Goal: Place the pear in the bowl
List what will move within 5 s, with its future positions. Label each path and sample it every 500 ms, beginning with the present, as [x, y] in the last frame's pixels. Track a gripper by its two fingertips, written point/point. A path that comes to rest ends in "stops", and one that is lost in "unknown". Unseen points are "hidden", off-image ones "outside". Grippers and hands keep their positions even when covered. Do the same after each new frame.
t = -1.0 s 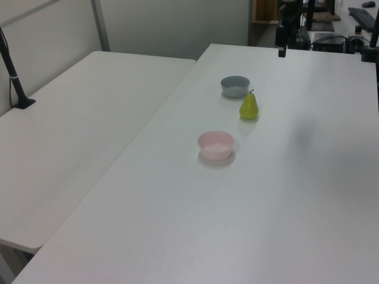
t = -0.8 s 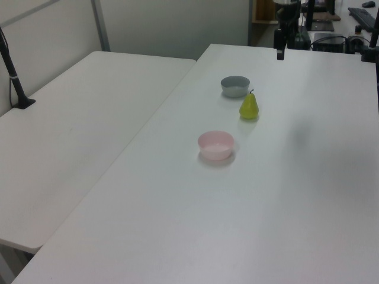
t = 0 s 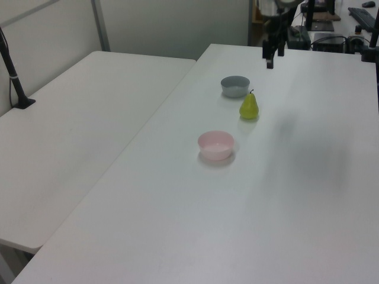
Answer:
green pear: [249, 108] [249, 108] [249, 108] [252, 106] [250, 88] [243, 81] [226, 111] [220, 133] [219, 141] stops
gripper: [281, 57]/[271, 69] [258, 86]/[249, 99] [254, 99]/[246, 112] [254, 103]/[247, 115] [252, 86]/[245, 98] [247, 76]/[240, 86] [226, 111]/[216, 123] [224, 133]/[215, 146] [222, 132]/[212, 148] [225, 105]/[214, 119] [258, 68]/[251, 79]

